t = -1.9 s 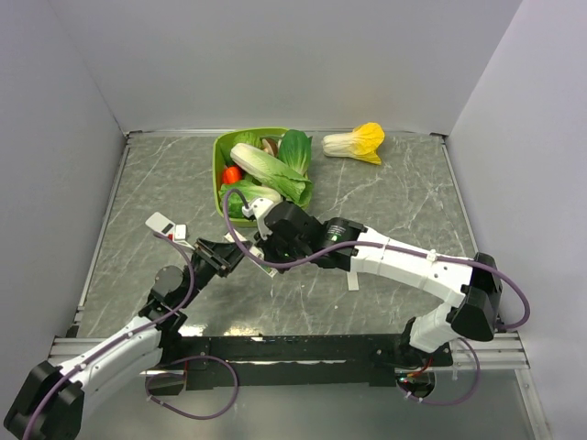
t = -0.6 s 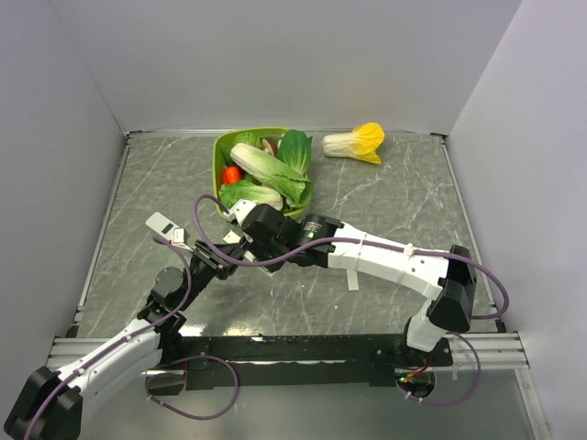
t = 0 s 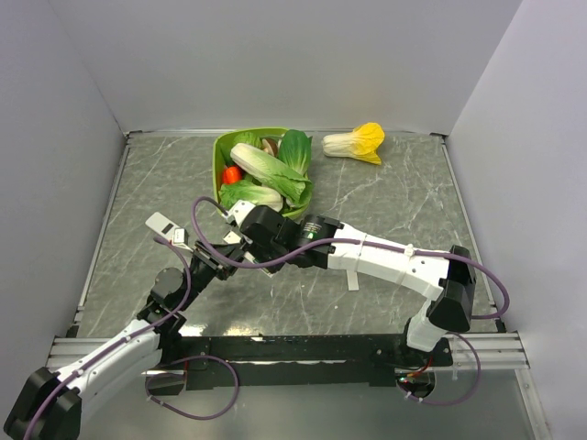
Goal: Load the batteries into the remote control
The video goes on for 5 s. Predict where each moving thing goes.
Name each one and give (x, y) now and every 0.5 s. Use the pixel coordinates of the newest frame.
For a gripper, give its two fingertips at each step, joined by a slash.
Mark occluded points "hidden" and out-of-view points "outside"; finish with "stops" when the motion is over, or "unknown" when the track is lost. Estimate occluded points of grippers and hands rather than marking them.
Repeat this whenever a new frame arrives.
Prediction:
long white remote control: (249, 254) (248, 253) (248, 253) (248, 252) (248, 252) (248, 252) (248, 252) (252, 256) (257, 262) stops
robot's left gripper: (248, 246)/(248, 243) (248, 244)/(247, 241) (247, 243)/(247, 240) (248, 244)/(247, 240) (248, 243)/(248, 240) (248, 243)/(247, 240) (249, 244)/(248, 241) (252, 247)/(251, 244) (257, 255)/(256, 251) stops
robot's right gripper: (265, 260)/(266, 258) (269, 263)/(271, 261) (266, 265)/(269, 261) (266, 261)/(269, 258) (267, 260)/(268, 258) (262, 257)/(264, 254) (259, 258)/(264, 251) (283, 270)/(288, 255) (283, 287)/(281, 269) (279, 282)/(277, 270) (276, 286)/(273, 276)

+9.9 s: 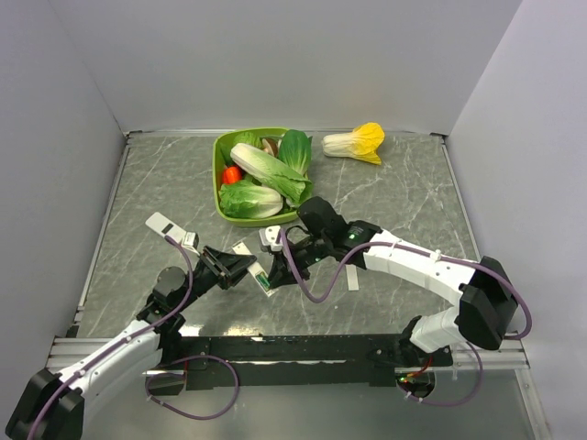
robot's left gripper: (256, 260)/(255, 257) (253, 260)/(253, 257) (254, 260)/(254, 257) (253, 254)/(253, 252) (251, 250)/(250, 249) (251, 250)/(250, 248) (250, 251)/(250, 249) (249, 251)/(249, 249) (249, 250)/(249, 249) (248, 250)/(249, 249) (247, 255)/(249, 253)
robot's right gripper: (269, 286)/(268, 282) (271, 284)/(270, 280) (273, 275)/(277, 258) (272, 279)/(280, 266) (269, 275)/(273, 268) (269, 273)/(270, 272) (268, 272)/(273, 265) (265, 269)/(274, 257) (258, 270)/(263, 263) (257, 269)/(260, 265) (250, 270)/(263, 250)

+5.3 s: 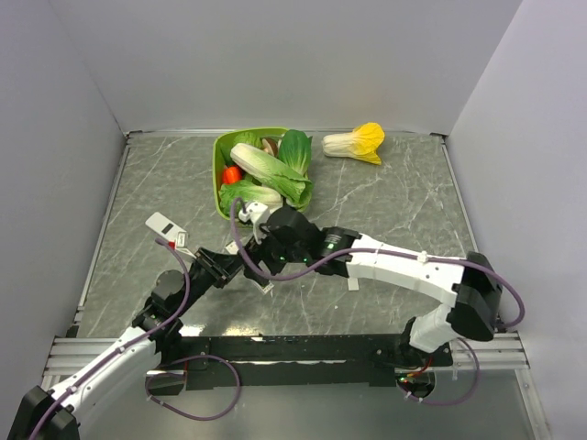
long white remote control: (249, 268) (248, 267) (271, 269) (281, 285) (281, 290) stops
robot's left gripper: (246, 258)/(248, 255) (245, 259)/(246, 256) (232, 268)/(244, 255) (180, 247)/(198, 232) (167, 248)/(192, 238) stops
robot's right gripper: (246, 273)/(262, 251) (250, 279)/(259, 267) (275, 277)/(280, 269) (290, 291)/(291, 283) (289, 300)/(289, 284) (307, 253)/(329, 233) (343, 251)/(369, 248) (345, 263)/(361, 262) (347, 266)/(358, 265) (348, 266)/(356, 265) (337, 265)/(344, 262)

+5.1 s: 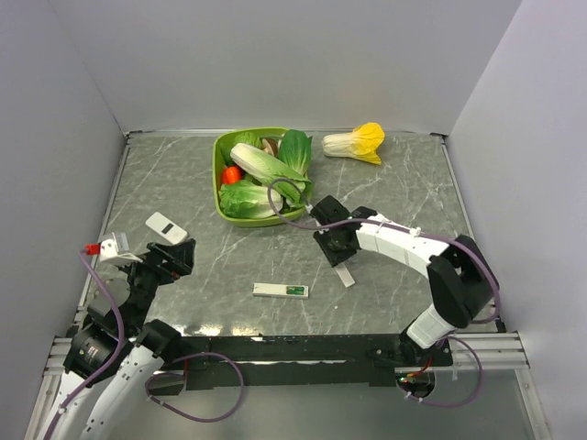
white battery cover: (340, 269) (314, 274) (295, 281) (292, 286) (292, 288) stops
robot's left gripper: (165, 247)/(191, 239) (155, 248)/(181, 238) stops
robot's right gripper: (334, 263)/(341, 259) (303, 273)/(306, 265) (283, 286)/(283, 277) (283, 291)/(282, 283) stops

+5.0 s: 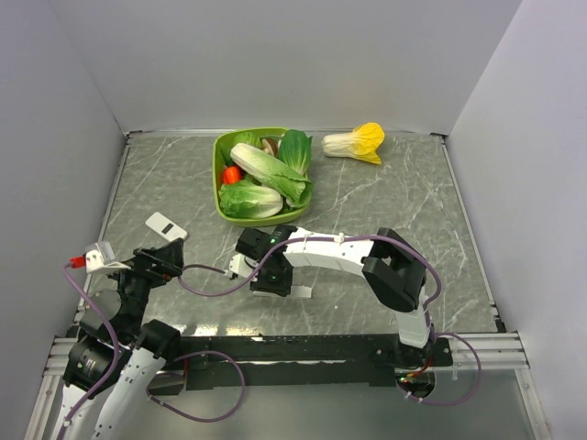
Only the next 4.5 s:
robot's left gripper: (153, 248)/(179, 238) (153, 248)/(179, 238) (153, 247)/(179, 237) (154, 247)/(180, 237) (160, 245)/(186, 236) (215, 265)/(242, 258) (237, 287)/(262, 284) (246, 290)/(262, 288) (255, 288)/(263, 287) (257, 288)/(264, 287)
robot's right gripper: (284, 294)/(284, 286) (283, 294)/(284, 286) (283, 294)/(283, 284) (283, 296)/(283, 285) (283, 291)/(287, 273) (301, 285)/(317, 276) (301, 286)/(316, 285) (301, 287)/(313, 287) (303, 289)/(313, 289) (308, 290)/(317, 290)

